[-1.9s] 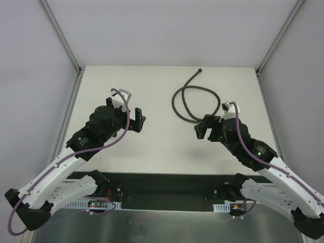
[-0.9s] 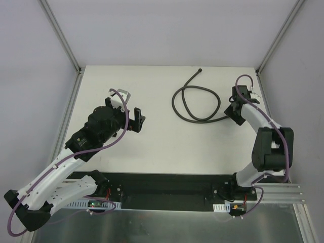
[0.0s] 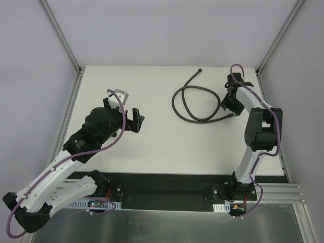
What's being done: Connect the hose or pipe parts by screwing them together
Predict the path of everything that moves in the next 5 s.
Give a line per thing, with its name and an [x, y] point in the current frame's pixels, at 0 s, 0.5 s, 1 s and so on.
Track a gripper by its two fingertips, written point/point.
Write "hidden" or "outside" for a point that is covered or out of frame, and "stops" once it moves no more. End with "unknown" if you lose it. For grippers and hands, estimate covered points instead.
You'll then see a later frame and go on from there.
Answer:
dark flexible hose: [197, 100] [197, 100] [197, 100] [197, 101] [195, 102] [188, 106] [184, 110] [182, 113] stops
robot's left gripper: [126, 109]/[144, 116] [126, 109]/[144, 116] [125, 109]/[143, 116] [125, 109]/[143, 116] [127, 110]/[145, 116] [144, 118]/[158, 118] [160, 130]/[171, 127] [168, 126]/[175, 123] [166, 127]/[174, 124] [168, 124]/[169, 124] [168, 123]/[169, 123]
robot's right gripper: [226, 110]/[236, 115] [216, 109]/[225, 115] [211, 116]/[219, 123] [210, 121]/[216, 126] [209, 124]/[209, 124] [186, 125]/[186, 125] [175, 138]/[176, 138] [173, 141]/[174, 141] [173, 143]/[173, 142] [172, 144]/[172, 144] [169, 144]/[181, 137]

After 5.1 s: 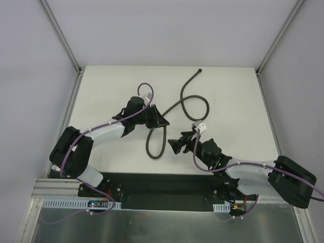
robot's left gripper: [168, 124]/[169, 123] [170, 123]/[171, 122] [167, 124]/[170, 122] [165, 124]/[170, 122] [166, 126]/[169, 126] [167, 128]/[169, 128] [166, 130]/[172, 130] [170, 136]/[172, 136] [170, 134]/[171, 133] [167, 132]/[168, 131] [165, 127]/[166, 127]
robot's right gripper: [168, 140]/[181, 133] [164, 132]/[172, 129] [166, 133]/[167, 132] [167, 137]/[168, 137] [166, 139]/[167, 138] [167, 140]/[168, 139] [166, 141]/[167, 140] [167, 141]/[167, 140] [167, 142]/[168, 141] [168, 142]/[169, 141] [165, 141]/[172, 136]

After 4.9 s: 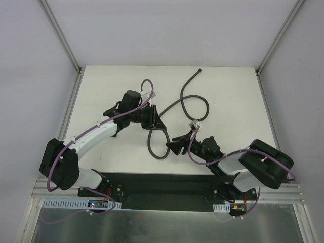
robot's left gripper: [165, 128]/[166, 127] [165, 127]/[166, 127] [165, 126]/[166, 126] [165, 125]/[167, 125] [167, 124]/[168, 123] [167, 124]/[168, 123] [141, 118]/[152, 112] [99, 132]/[108, 121] [102, 135]/[110, 128] [108, 141]/[116, 133] [111, 136]/[115, 134]
robot's right gripper: [166, 143]/[172, 139] [164, 132]/[169, 128] [163, 129]/[166, 126] [163, 128]/[165, 127] [165, 126]/[167, 124] [166, 125]/[166, 125] [170, 132]/[171, 132] [177, 137]/[178, 136] [180, 135]/[181, 134] stops

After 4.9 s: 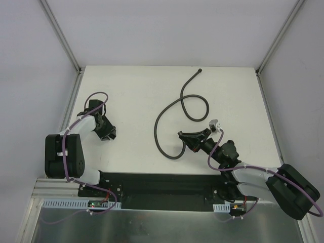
black T-shaped pipe fitting: [111, 134] [127, 135] [142, 136] [148, 137] [148, 136] [146, 136] [144, 136] [143, 137] [140, 129] stops
robot's left gripper: [111, 137]/[115, 134] [130, 130]/[132, 130] [130, 132]/[139, 132] [145, 131]/[153, 127] [147, 138]/[154, 134] [145, 136]/[150, 134] [145, 136]/[146, 136] [141, 142]/[142, 142] [140, 130]/[141, 130] [143, 128]/[144, 128] [140, 132]/[142, 132]
robot's right gripper: [180, 135]/[181, 134] [181, 134]/[182, 133] [182, 133]/[183, 132] [183, 131]/[184, 130] [184, 131]/[185, 130] [184, 131]/[185, 129] [184, 133]/[185, 131] [181, 138]/[182, 137] [175, 128]/[176, 127] [169, 127]/[170, 125] [160, 127]/[160, 126]

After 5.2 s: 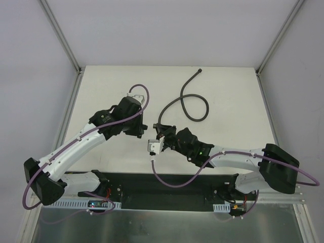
robot's right gripper: [156, 127]/[156, 125] [152, 127]/[153, 125] [152, 127]/[152, 126] [152, 128]/[152, 126] [152, 129]/[152, 127] [152, 130]/[152, 128] [152, 130]/[152, 128] [152, 130]/[152, 129] [151, 131]/[151, 129] [150, 132]/[151, 130] [150, 134]/[150, 132]

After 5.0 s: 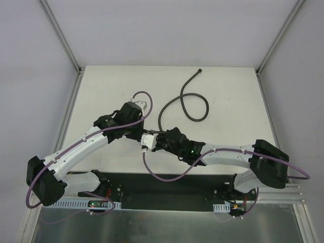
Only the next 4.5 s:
black T-shaped pipe fitting: [142, 132] [141, 132] [142, 131] [142, 130] [143, 129] [143, 129] [140, 128] [140, 129] [142, 125] [141, 124]
robot's left gripper: [144, 136]/[145, 136] [144, 135]/[145, 136] [145, 135]/[146, 135] [144, 133]/[145, 134] [144, 131]/[145, 132] [145, 131]/[146, 131] [140, 133]/[141, 133] [142, 132]/[143, 132] [144, 127]/[145, 127] [143, 125]/[145, 125]
robot's right gripper: [150, 134]/[150, 132] [150, 133]/[151, 131] [150, 134]/[151, 132] [149, 132]/[150, 131] [149, 131]/[150, 130] [155, 135]/[156, 133] [158, 133]/[158, 131] [151, 130]/[151, 129] [151, 124]/[151, 123] [151, 124]/[151, 123]

